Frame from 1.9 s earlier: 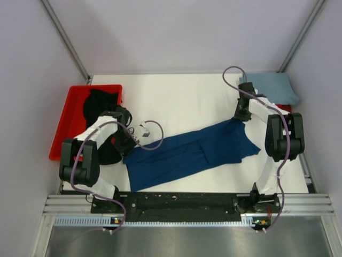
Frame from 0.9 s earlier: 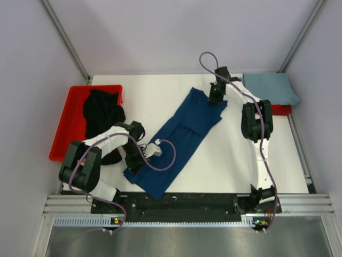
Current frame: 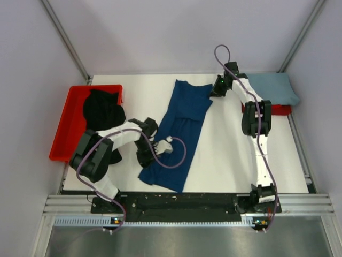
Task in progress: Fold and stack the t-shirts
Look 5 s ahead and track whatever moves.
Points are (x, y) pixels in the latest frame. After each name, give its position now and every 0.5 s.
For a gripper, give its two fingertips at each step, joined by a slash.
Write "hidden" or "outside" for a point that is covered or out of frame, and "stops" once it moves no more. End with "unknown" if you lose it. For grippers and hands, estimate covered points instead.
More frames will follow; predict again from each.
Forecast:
navy blue printed t-shirt: (179, 135) (184, 134) (184, 134) (184, 134) (184, 133) (185, 126) (184, 118) (183, 113) stops
robot's left gripper: (145, 166)/(146, 168) (162, 165)/(162, 170) (156, 178)/(152, 189) (160, 177)/(158, 184) (159, 181)/(159, 181) (163, 152)/(163, 152) (165, 119)/(165, 119) (163, 113)/(164, 114) (160, 98)/(163, 104) (165, 137)/(165, 145) (164, 138)/(164, 146)
robot's right gripper: (208, 95)/(209, 96) (201, 89)/(212, 93) (198, 155)/(201, 137) (204, 189)/(199, 177) (196, 185)/(196, 184) (198, 149)/(198, 148) (201, 120)/(202, 120) (202, 114)/(203, 112) (204, 123)/(208, 114) (199, 151)/(198, 141) (200, 143)/(200, 142)

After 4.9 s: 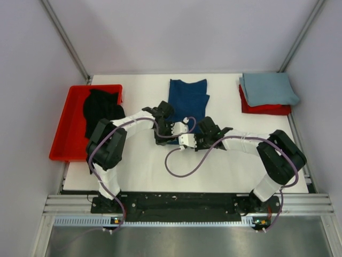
navy blue printed t-shirt: (184, 113) (185, 121) (184, 140) (185, 145) (187, 140) (187, 137) (187, 137) (186, 137) (195, 122) (216, 105) (240, 94)
robot's left gripper: (164, 138)/(164, 146) (161, 144)/(161, 144) (151, 165)/(151, 165) (164, 130)/(164, 130) (168, 120)/(168, 120) (163, 105)/(167, 109) (167, 120)/(170, 122) (167, 129)/(169, 130) (157, 112)/(163, 116) (147, 108)/(152, 111) (144, 107)/(150, 111)
robot's right gripper: (200, 143)/(200, 142) (201, 146)/(201, 146) (202, 165)/(202, 164) (211, 136)/(211, 135) (210, 125)/(210, 125) (216, 114)/(223, 111) (205, 124)/(216, 125) (205, 127)/(205, 128) (207, 110)/(207, 110) (229, 89)/(229, 89) (250, 77)/(251, 76)

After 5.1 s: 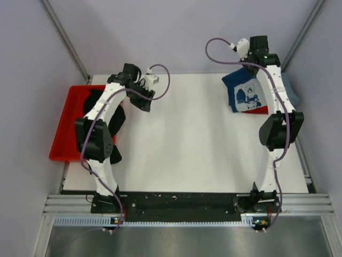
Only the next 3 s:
navy blue printed t-shirt: (246, 91) (255, 86) (264, 82) stops
robot's left gripper: (144, 107)/(149, 111) (143, 107)/(148, 111) (141, 105)/(146, 110) (138, 105)/(145, 109) (135, 114)/(142, 118) (131, 129)/(140, 135) (127, 127)/(140, 133)
robot's right gripper: (255, 71)/(256, 71) (264, 65)/(265, 65) (279, 60)/(280, 59) (283, 64)/(297, 53) (268, 57)/(289, 47) (235, 110)/(253, 107) (229, 133)/(247, 130)

